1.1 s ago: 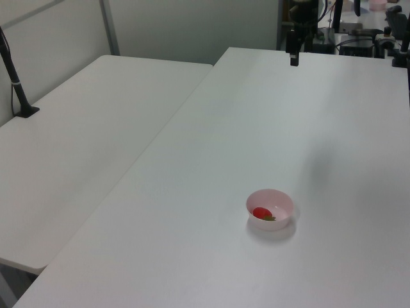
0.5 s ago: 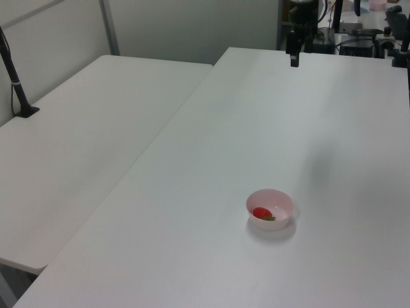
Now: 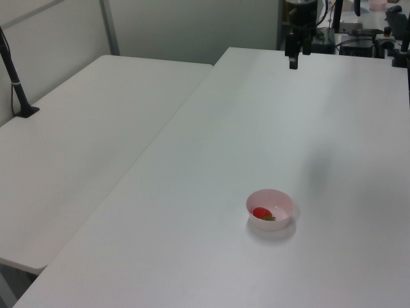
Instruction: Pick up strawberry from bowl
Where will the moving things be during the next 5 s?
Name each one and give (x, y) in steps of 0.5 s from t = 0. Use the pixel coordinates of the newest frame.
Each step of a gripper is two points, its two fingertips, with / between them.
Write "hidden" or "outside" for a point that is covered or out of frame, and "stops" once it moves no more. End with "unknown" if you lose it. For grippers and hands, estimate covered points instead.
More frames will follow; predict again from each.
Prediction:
red strawberry: (263, 214) (263, 214) (263, 214) (263, 214) (263, 214) (263, 214) (266, 214) (266, 209) (268, 178) (264, 142) (268, 138)
gripper: (307, 56)/(295, 69) (300, 79)/(288, 95) (290, 131)/(276, 150) (282, 182)/(265, 200) (279, 199)/(262, 214) (275, 204)/(256, 218) (274, 213)/(260, 224) (270, 211)/(259, 219) (275, 181)/(267, 190) (270, 141)/(266, 149) (271, 135)/(268, 143)

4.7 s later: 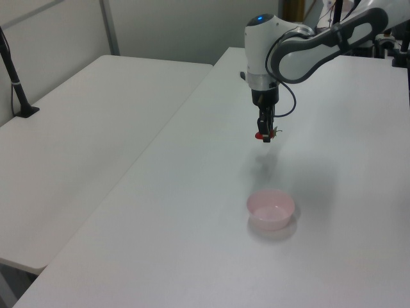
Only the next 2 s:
red strawberry: (266, 134) (270, 141) (279, 148) stops
gripper: (271, 135)/(268, 143) (272, 135)/(268, 146) (269, 118)/(264, 133) (294, 65)/(284, 81) (313, 50)/(301, 63)

